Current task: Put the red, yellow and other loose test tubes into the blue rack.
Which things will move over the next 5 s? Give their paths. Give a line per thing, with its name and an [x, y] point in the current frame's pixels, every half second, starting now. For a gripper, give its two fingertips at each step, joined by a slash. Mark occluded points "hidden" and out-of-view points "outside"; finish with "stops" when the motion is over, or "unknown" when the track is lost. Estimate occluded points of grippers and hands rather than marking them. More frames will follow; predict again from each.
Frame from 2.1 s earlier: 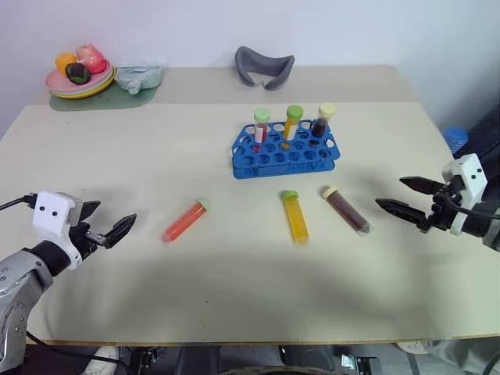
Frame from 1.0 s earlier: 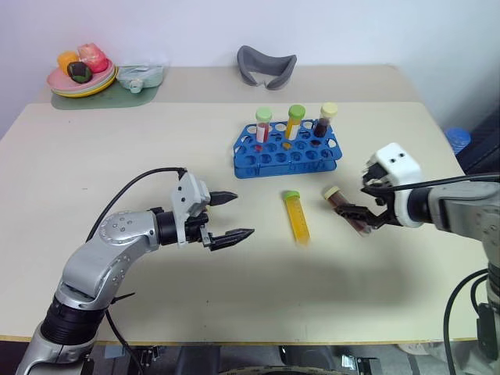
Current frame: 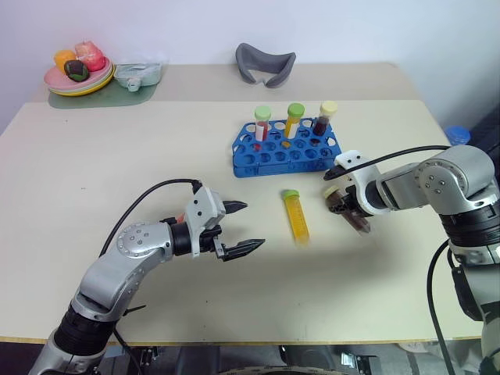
brown test tube with cream cap: [348, 211] [342, 173] [337, 134] [333, 128] [328, 135] [324, 142] stops
yellow test tube with green cap: [296, 217] [296, 217] [296, 217] [296, 217] [294, 216] [291, 216] [291, 216] [291, 216] [295, 215] [298, 214] [299, 201]
left gripper: [248, 205]/[266, 240] [238, 193]/[259, 223] [229, 179]/[253, 204] [231, 172]/[256, 197] [230, 174]/[255, 198] [226, 180]/[250, 204] [222, 183]/[246, 207] [223, 183]/[247, 207] [221, 186]/[244, 211] stops
right gripper: [330, 209]/[351, 192] [332, 168]/[350, 159] [330, 126]/[350, 121] [325, 122]/[345, 119] [320, 115]/[351, 113] [312, 133]/[349, 127] [298, 189]/[329, 169] [273, 209]/[308, 196] [278, 207]/[304, 197] [283, 204]/[303, 197] [285, 190]/[303, 185]

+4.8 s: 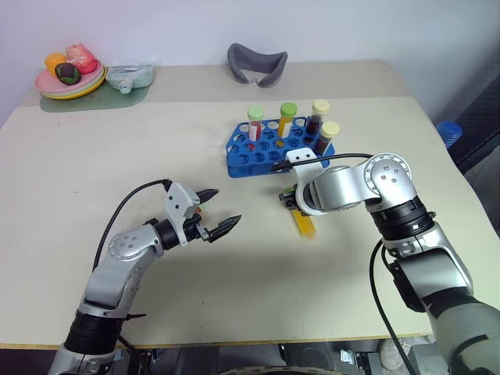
brown test tube with cream cap: [324, 142] hidden hidden hidden hidden hidden [324, 142] [329, 142] [330, 142] [336, 143] [337, 144]
yellow test tube with green cap: [300, 213] [297, 183] [295, 153] [293, 129] [292, 141] [295, 143] [293, 143] [297, 144] [298, 145] [303, 146] [304, 146]
red test tube with light green cap: [183, 222] [183, 222] [183, 222] [183, 222] [183, 222] [183, 222] [182, 222] [185, 219] [184, 216] [214, 144] [244, 132]
left gripper: [219, 191]/[241, 215] [217, 185]/[241, 209] [216, 179]/[240, 203] [214, 173]/[240, 195] [216, 171]/[242, 193] [200, 163]/[228, 185] [180, 191]/[204, 214] [179, 201]/[200, 223] [186, 205]/[197, 215] [212, 130]/[228, 138] [241, 116]/[259, 123]
right gripper: [285, 202]/[302, 197] [285, 172]/[303, 167] [286, 141]/[305, 138] [286, 116]/[305, 114] [277, 114]/[307, 110] [278, 119]/[311, 94] [258, 192]/[274, 154] [252, 220]/[265, 180] [250, 223]/[262, 183] [257, 213]/[274, 178] [277, 203]/[299, 175]

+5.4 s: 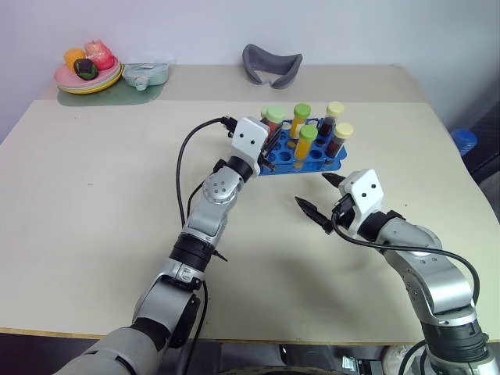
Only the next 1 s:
red test tube with light green cap: [267, 137] [272, 139] [271, 148]
left gripper: [264, 120]/[283, 127] [269, 123]/[287, 129] [267, 125]/[291, 137]

